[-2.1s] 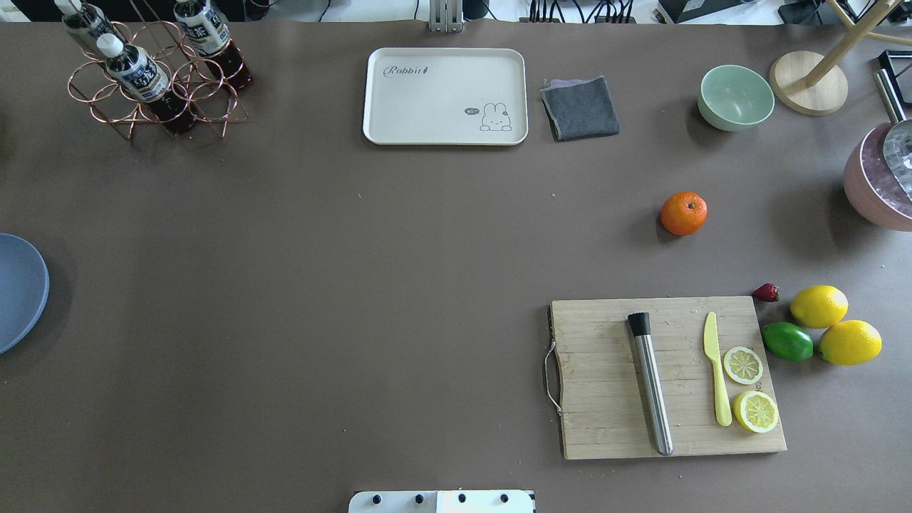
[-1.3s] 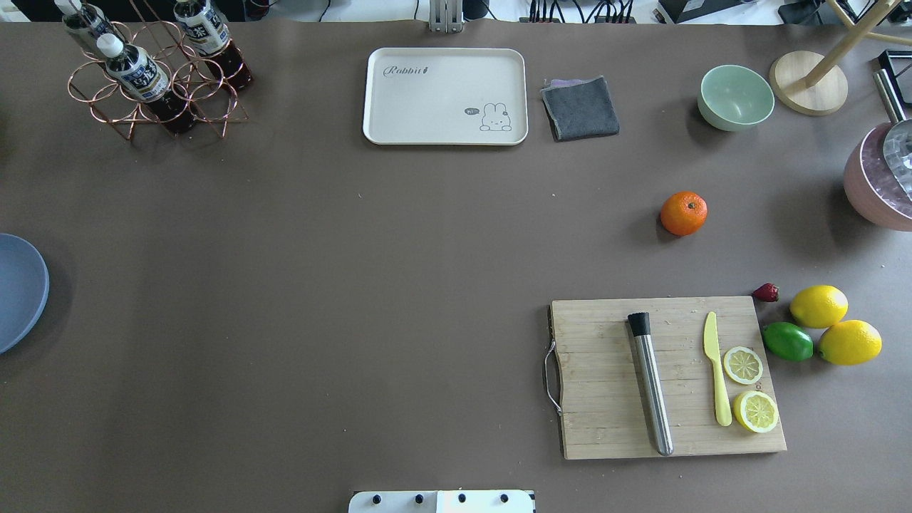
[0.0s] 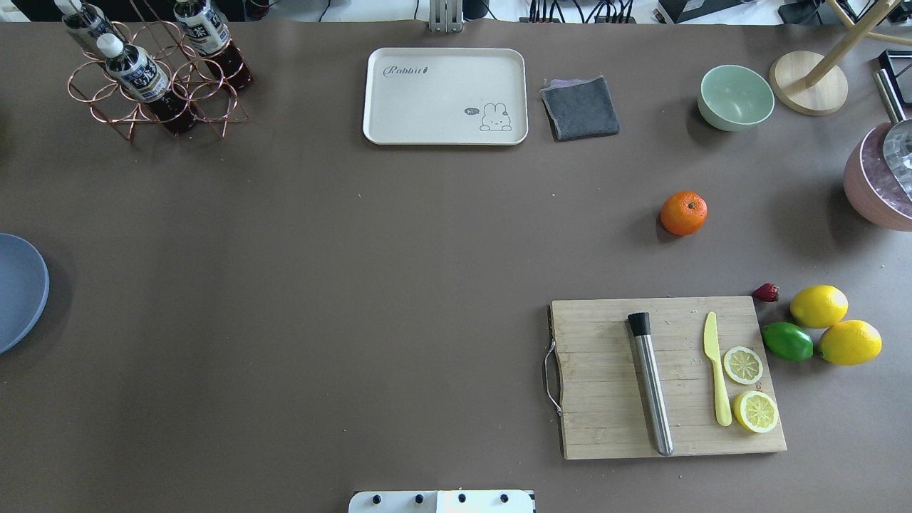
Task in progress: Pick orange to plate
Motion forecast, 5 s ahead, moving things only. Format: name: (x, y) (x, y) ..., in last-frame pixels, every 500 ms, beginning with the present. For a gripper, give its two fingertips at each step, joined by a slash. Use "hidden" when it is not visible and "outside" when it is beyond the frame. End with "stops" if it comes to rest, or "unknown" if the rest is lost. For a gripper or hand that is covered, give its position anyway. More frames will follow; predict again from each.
blue plate: (0, 296) (0, 296) (0, 296) (0, 296) (0, 296) (0, 296) (0, 308) (25, 274) (133, 262) (267, 260) (401, 257)
right gripper: outside outside outside (800, 213)/(804, 223) (791, 216)/(794, 227) (781, 219)/(784, 231) stops

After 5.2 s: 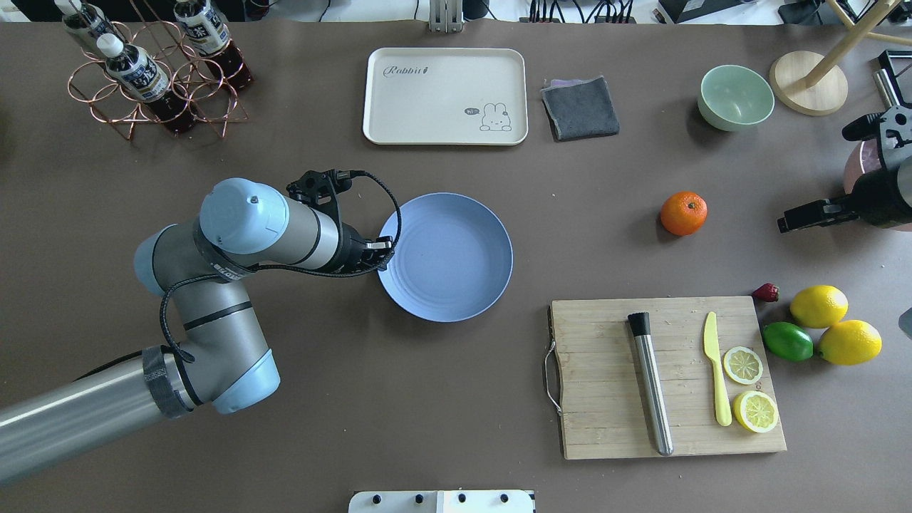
orange: (684, 214) (684, 214) (684, 214) (684, 214) (684, 214) (684, 214) (655, 210) (592, 214) (489, 238) (447, 258) (447, 259)
left gripper: (392, 248)/(389, 255) (371, 237)/(371, 252) (175, 195)/(174, 210) (30, 172)/(26, 184) outside outside outside outside outside outside outside
right gripper: (778, 219)/(781, 231) (767, 210)/(770, 221) (715, 191)/(748, 194) (674, 186)/(731, 185) (666, 201)/(721, 198) (657, 215)/(710, 212) (629, 214)/(681, 210) (568, 216)/(618, 215) (464, 237)/(515, 242) (421, 254)/(474, 260) (415, 246)/(477, 254)

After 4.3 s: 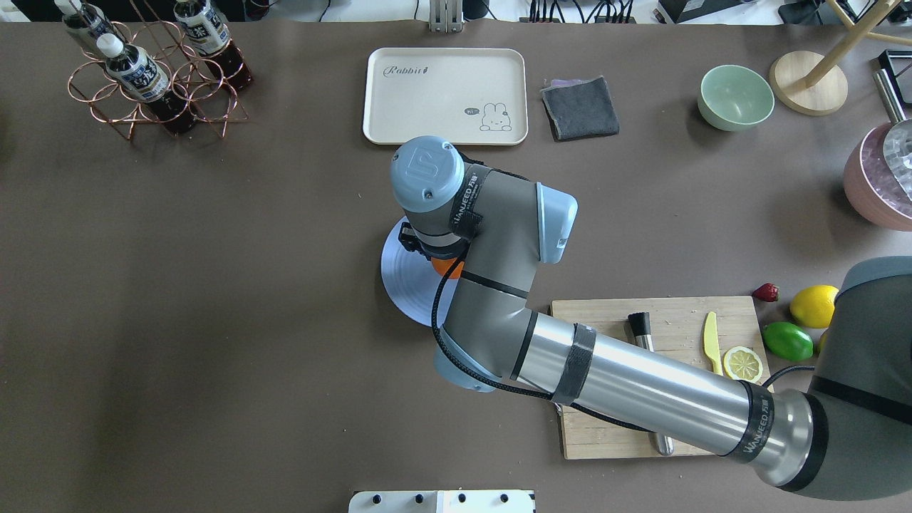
right gripper: (423, 256)/(473, 262) (418, 249)/(476, 256) (412, 241)/(480, 249) (437, 204)/(508, 211) (537, 172)/(603, 176) outside outside outside outside outside outside

